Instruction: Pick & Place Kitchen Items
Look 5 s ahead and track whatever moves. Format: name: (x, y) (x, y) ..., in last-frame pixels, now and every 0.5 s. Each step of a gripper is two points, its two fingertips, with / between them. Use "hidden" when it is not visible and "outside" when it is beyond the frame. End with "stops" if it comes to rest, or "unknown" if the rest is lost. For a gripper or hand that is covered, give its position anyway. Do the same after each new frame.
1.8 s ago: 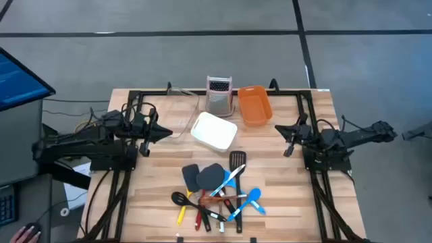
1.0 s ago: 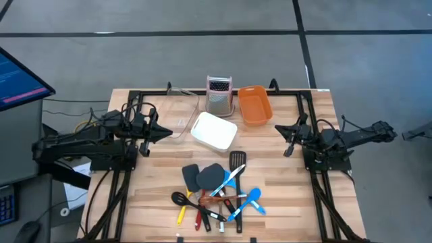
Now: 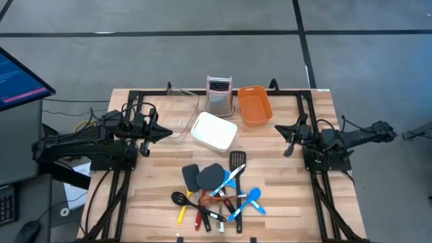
robot's left gripper: (173, 133)/(173, 133) (173, 132)/(173, 132) (173, 132)/(173, 132) (172, 131)/(172, 131) (172, 130)/(172, 130) (172, 126)/(172, 126) (176, 120)/(176, 121) (182, 121)/(182, 121) (187, 131)/(187, 131) (187, 156)/(187, 156) (203, 177)/(203, 178)
robot's right gripper: (275, 126)/(275, 126) (275, 126)/(275, 126) (275, 126)/(275, 126) (275, 126)/(275, 126) (275, 126)/(275, 126) (281, 118)/(281, 118) (284, 116)/(284, 116) (275, 115)/(275, 115) (270, 116)/(270, 116) (254, 123)/(254, 123) (249, 131)/(249, 131)

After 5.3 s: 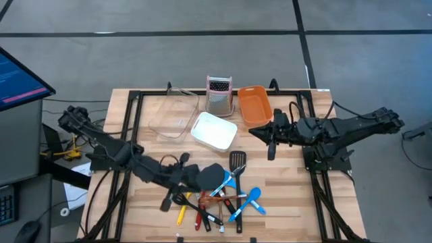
black slotted spoon: (194, 207) (194, 208) (194, 208) (194, 209) (194, 209) (194, 209) (194, 209) (194, 209) (190, 200) (186, 189) (182, 178)
robot's left gripper: (201, 192)/(201, 192) (193, 204)/(193, 204) (192, 203)/(192, 203) (191, 205)/(191, 205) (193, 202)/(190, 209) (193, 206)/(189, 214) (196, 207)/(191, 216) (196, 209)/(194, 214) (193, 211)/(193, 212) (192, 204)/(192, 205) (190, 177)/(190, 178)
robot's right gripper: (248, 131)/(248, 131) (238, 138)/(238, 138) stops

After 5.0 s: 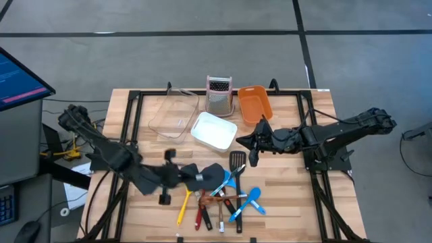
black slotted spoon: (182, 178) (182, 167) (181, 157) (187, 143) (197, 132) (213, 130) (221, 125) (223, 124) (220, 130) stops
robot's left gripper: (190, 177)/(190, 178) (189, 155)/(190, 157) (190, 153)/(191, 154) (195, 142)/(196, 143) (204, 129)/(204, 131) (224, 129)/(224, 130) (228, 125)/(228, 126) (227, 124)/(227, 125) (223, 130)/(223, 131) (221, 128)/(221, 130) (217, 128)/(218, 131)
robot's right gripper: (236, 140)/(236, 140) (236, 140)/(236, 140) (236, 140)/(236, 140) (233, 137)/(233, 137) (233, 141)/(233, 141) (250, 134)/(250, 134) (261, 132)/(261, 132) stops

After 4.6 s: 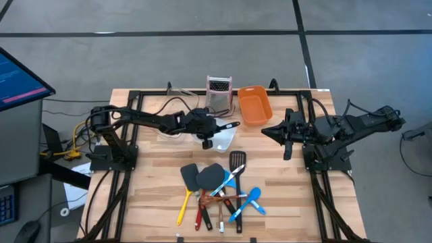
robot's left gripper: (220, 129)/(220, 131) (217, 127)/(218, 131) (223, 118)/(224, 123) (216, 122)/(216, 123) (207, 130)/(207, 130) (207, 132)/(207, 133) (207, 135)/(207, 135) (204, 154)/(204, 154) (198, 170)/(198, 171) (194, 181)/(194, 181) (189, 176)/(189, 176)
robot's right gripper: (261, 131)/(261, 131) (261, 131)/(261, 131) (261, 131)/(261, 131) (261, 131)/(261, 131) (261, 131)/(261, 131) (260, 129)/(260, 129) (252, 127)/(252, 127) (250, 133)/(250, 133) (242, 150)/(242, 150) (243, 188)/(243, 188) (238, 195)/(238, 195)

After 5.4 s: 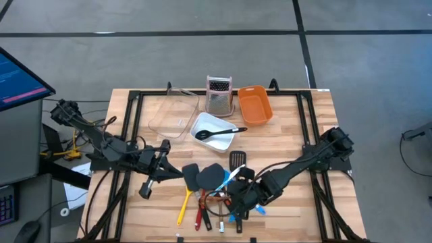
dark brown wooden spoon: (221, 198) (221, 198) (221, 198) (221, 198) (221, 198) (220, 197) (223, 180) (228, 153) (233, 147) (230, 137) (222, 129)
robot's left gripper: (183, 177)/(183, 177) (181, 179)/(181, 180) (182, 181)/(182, 181) (182, 181)/(182, 181) (182, 181)/(182, 181) (182, 181)/(182, 181) (182, 181)/(182, 181) (182, 181)/(182, 181) (184, 175)/(184, 175) (186, 167)/(186, 167) (192, 145)/(193, 147)
robot's right gripper: (232, 198)/(233, 191) (229, 203)/(230, 194) (229, 203)/(230, 195) (231, 202)/(232, 194) (230, 196)/(231, 193) (231, 197)/(231, 195) (228, 178)/(228, 177) (234, 154)/(235, 153) (239, 153)/(240, 151) (238, 144)/(239, 142) (226, 135)/(227, 133)

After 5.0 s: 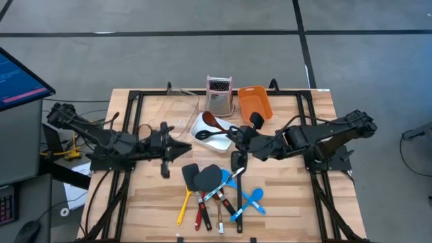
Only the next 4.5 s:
dark brown wooden spoon: (222, 129) (221, 128) (221, 130) (220, 130) (220, 131) (220, 132) (220, 130) (219, 127) (216, 124) (213, 122)
robot's left gripper: (192, 145)/(193, 147) (207, 129)/(207, 138) (222, 126)/(222, 138) (227, 125)/(228, 135) (227, 131)/(227, 131) (227, 131)/(227, 131) (228, 130)/(228, 130) (221, 122)/(221, 122) (217, 120)/(217, 120) (223, 118)/(223, 119)
robot's right gripper: (226, 135)/(227, 133) (225, 135)/(226, 133) (225, 137)/(226, 135) (225, 137)/(226, 135) (225, 136)/(226, 135) (224, 139)/(226, 134) (238, 140)/(244, 126) (259, 138)/(259, 137) (271, 133)/(271, 133) (270, 130)/(270, 130)

